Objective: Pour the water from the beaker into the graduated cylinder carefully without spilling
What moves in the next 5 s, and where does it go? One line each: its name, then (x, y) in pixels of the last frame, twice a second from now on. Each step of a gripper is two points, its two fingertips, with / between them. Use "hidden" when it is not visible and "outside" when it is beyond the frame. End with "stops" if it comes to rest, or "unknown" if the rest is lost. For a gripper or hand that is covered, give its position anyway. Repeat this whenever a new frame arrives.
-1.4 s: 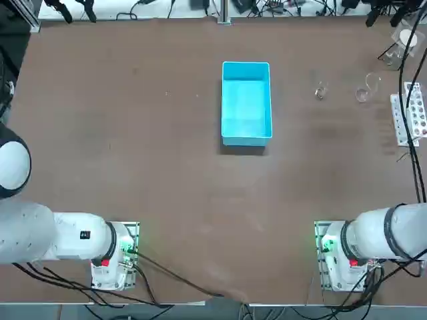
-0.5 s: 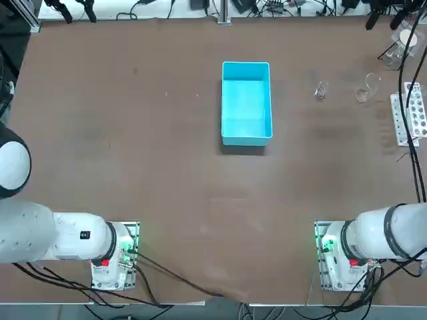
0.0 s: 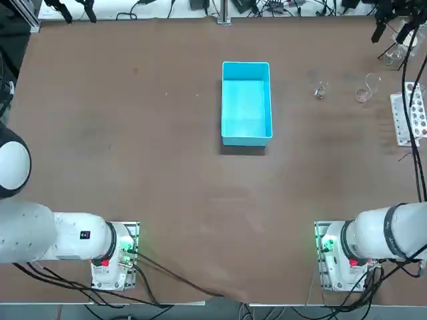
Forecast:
right gripper: (374, 42)/(399, 43) (370, 48)/(395, 51) (367, 54)/(391, 60) (351, 65)/(373, 71) (323, 75)/(343, 85) (312, 81)/(330, 97) (310, 82)/(327, 99) stops

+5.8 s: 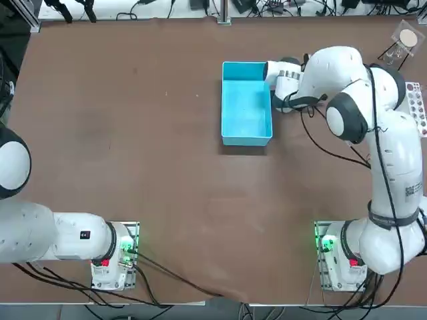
right gripper: (314, 81)/(326, 99) (316, 82)/(327, 99) (317, 84)/(327, 97) (320, 84)/(329, 96) (326, 81)/(335, 93) (342, 73)/(351, 85) (354, 68)/(363, 80) (358, 67)/(367, 79) (361, 67)/(370, 79) (363, 66)/(373, 80) (365, 66)/(373, 81)

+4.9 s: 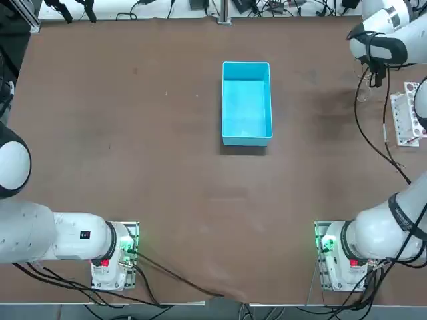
small glass beaker: (363, 70) (363, 69) (365, 68) (367, 67) (370, 67) stops
right gripper: (365, 66)/(374, 81) (366, 65)/(373, 82) (367, 64)/(373, 82) (369, 64)/(374, 83) (371, 64)/(375, 84) (371, 65)/(376, 84) (372, 66)/(377, 85) (372, 66)/(378, 85) (373, 66)/(379, 84) (376, 64)/(383, 82) (375, 63)/(383, 80)

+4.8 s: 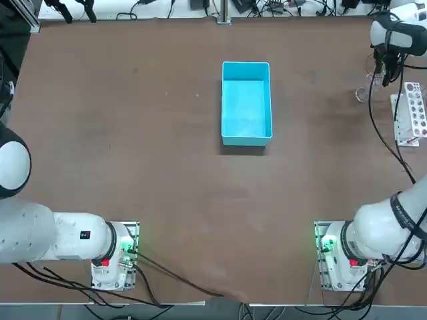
small glass beaker: (375, 65) (369, 66) (357, 71) hidden hidden hidden hidden hidden hidden (332, 90) (332, 90)
right gripper: (377, 63)/(385, 81) (372, 62)/(382, 79) (358, 65)/(368, 79) (344, 72)/(353, 85) (332, 77)/(340, 89) (327, 79)/(335, 92) (326, 82)/(333, 95) (328, 83)/(335, 96) (328, 83)/(336, 96) (326, 81)/(338, 97) (325, 76)/(338, 94)

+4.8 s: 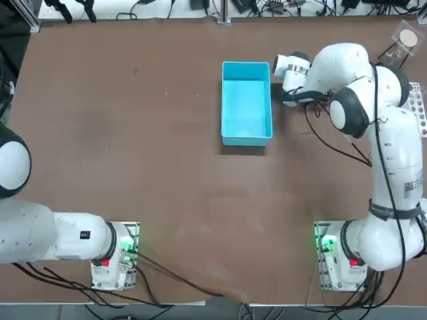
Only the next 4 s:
right gripper: (326, 79)/(339, 98) (324, 73)/(338, 90) (322, 67)/(337, 83) (327, 57)/(343, 70) (337, 44)/(357, 54) (347, 31)/(371, 37) (354, 28)/(378, 30) (359, 29)/(383, 27) (359, 36)/(383, 34)

